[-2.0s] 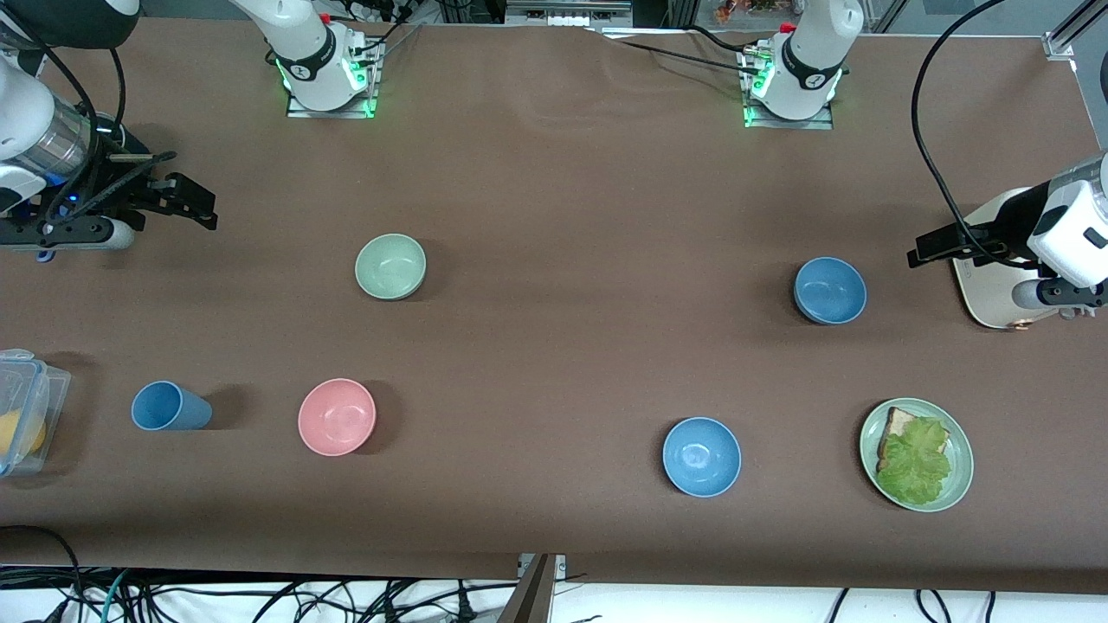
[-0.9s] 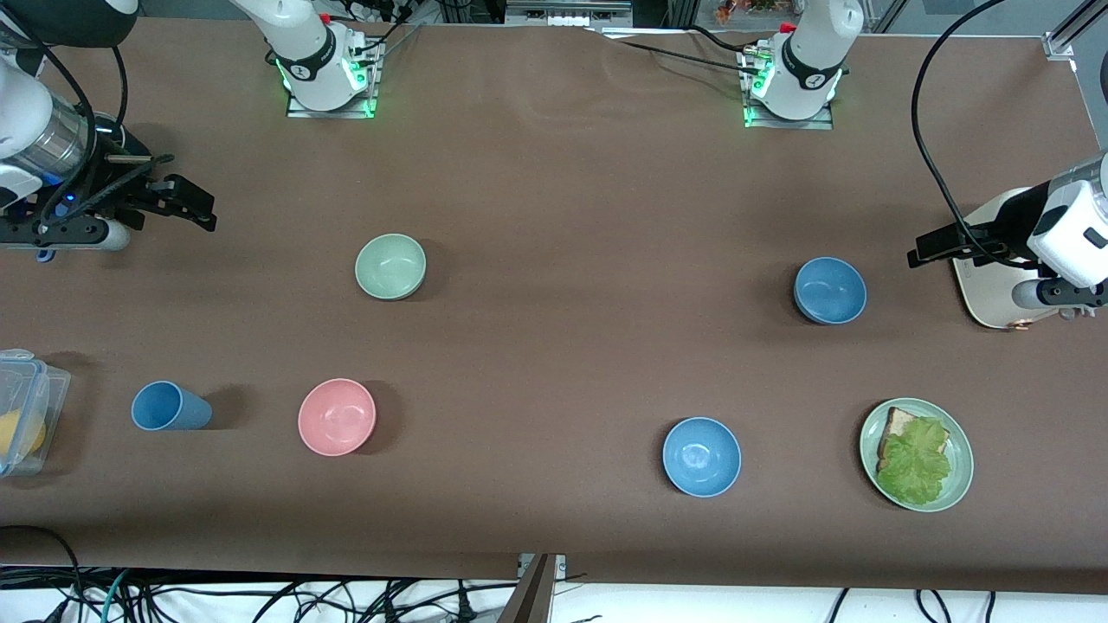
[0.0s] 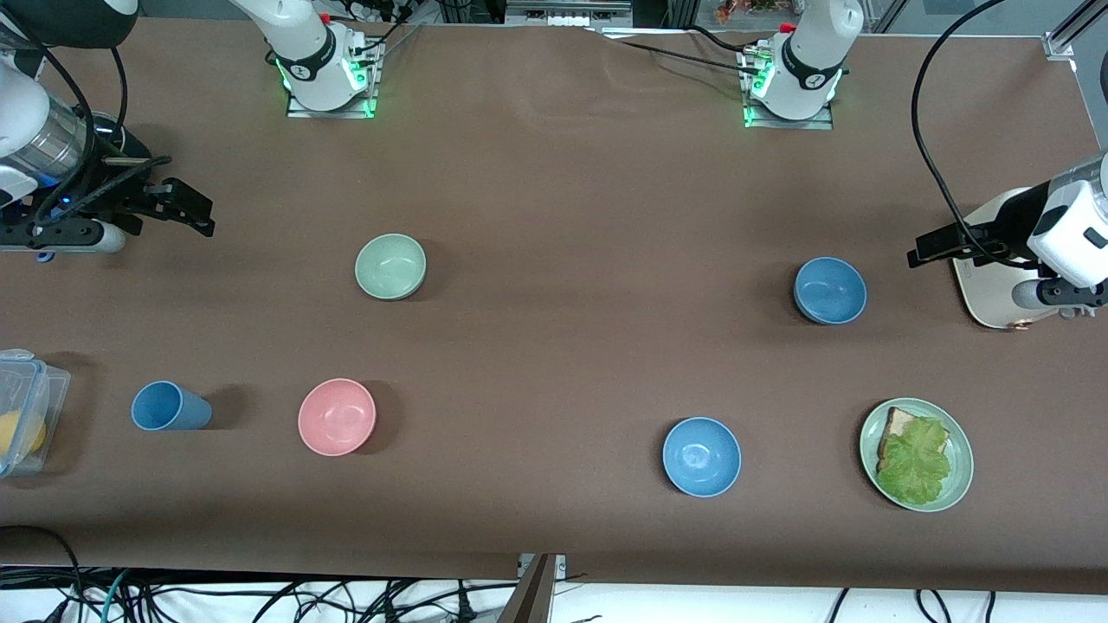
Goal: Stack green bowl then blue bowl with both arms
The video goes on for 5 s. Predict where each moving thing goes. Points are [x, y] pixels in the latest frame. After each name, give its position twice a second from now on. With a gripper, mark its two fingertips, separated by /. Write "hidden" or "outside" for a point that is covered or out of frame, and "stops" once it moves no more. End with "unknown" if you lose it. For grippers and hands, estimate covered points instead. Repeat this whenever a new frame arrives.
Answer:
green bowl: [390, 267] [390, 267] [390, 267] [390, 267] [390, 267] [390, 267] [392, 267] [441, 279] [552, 297] [585, 305] [583, 305]
robot's right gripper: [144, 229]/[208, 230] [152, 235]/[216, 236] [163, 236]/[225, 236] [175, 246]/[236, 245] [263, 279]/[316, 274] [338, 273]/[379, 269] [357, 267]/[375, 266] [409, 282]/[411, 281] [560, 292]/[562, 292] [508, 309]/[540, 314] [285, 303]/[341, 308]

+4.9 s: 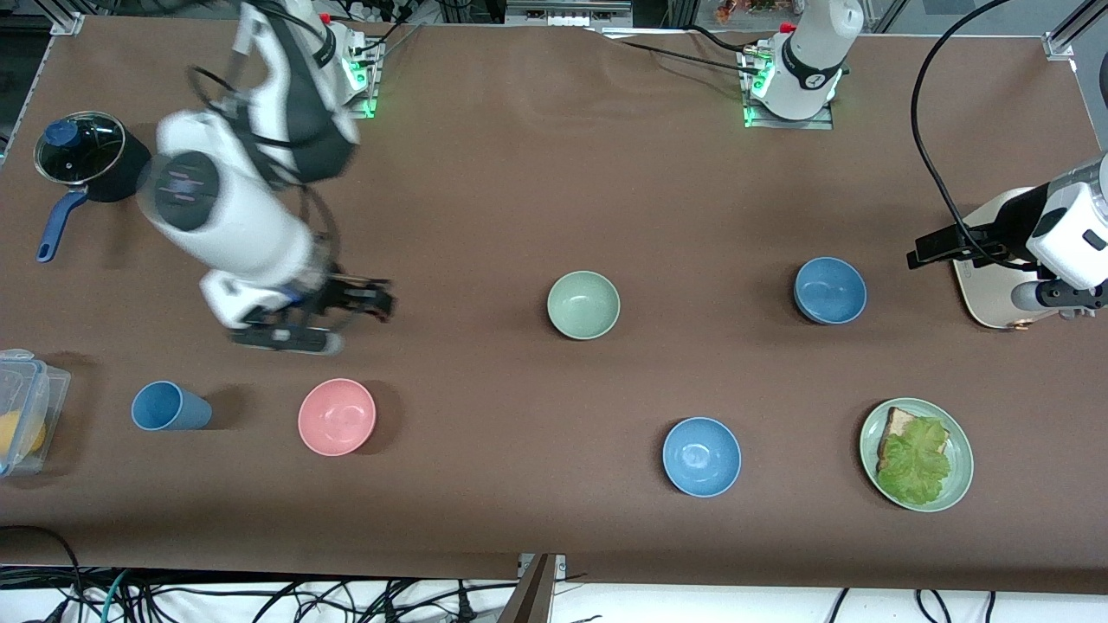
blue bowl: [829, 291] [829, 291] [829, 291] [829, 291] [829, 291] [829, 291] [829, 291] [828, 290] [824, 289] [786, 292] [729, 297]
robot's left gripper: [911, 261]/[971, 259] [911, 262]/[971, 260] [904, 267]/[963, 265] [887, 290]/[942, 289] [901, 319]/[951, 325] [877, 325]/[921, 330] [842, 289]/[884, 294] [833, 287]/[873, 291] [841, 291]/[858, 292] [853, 297]/[855, 297] [804, 316]/[807, 317]
robot's right gripper: [330, 309]/[385, 315] [183, 239]/[243, 245] [174, 231]/[234, 235] [171, 234]/[231, 238] stops

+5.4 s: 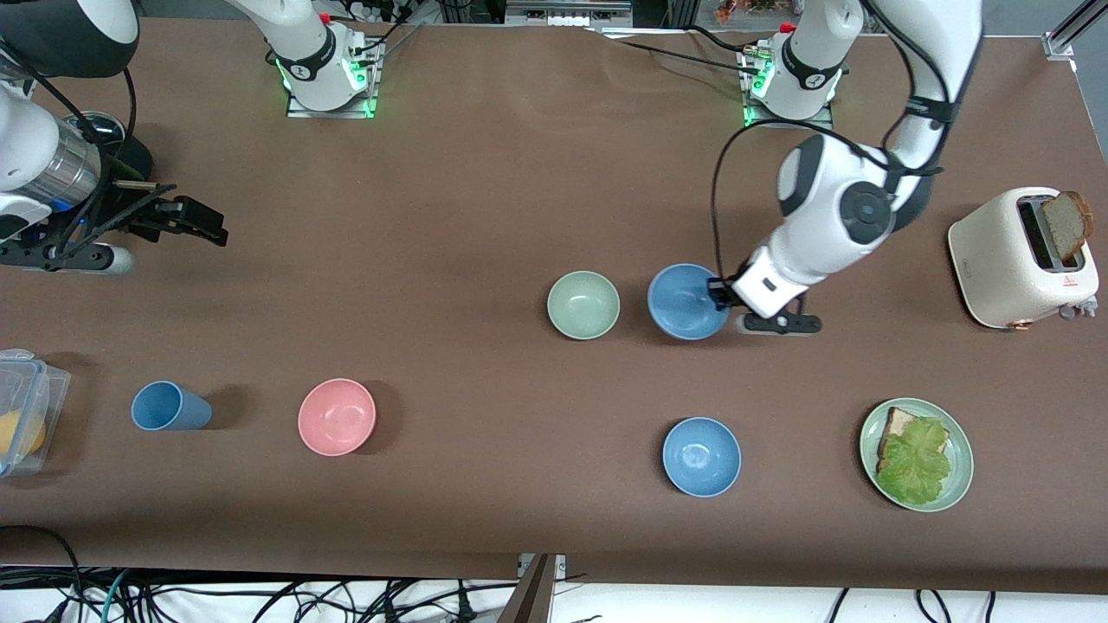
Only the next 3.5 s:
blue bowl: [687, 301] [611, 293] [600, 297] [589, 301] stops
robot's left gripper: [714, 304]/[717, 304] [641, 293]/[644, 293] [613, 297]/[615, 297] [613, 299]/[617, 299] [597, 307]/[632, 304] [656, 313]/[712, 307] [806, 301]/[867, 297] [892, 274]/[955, 273]

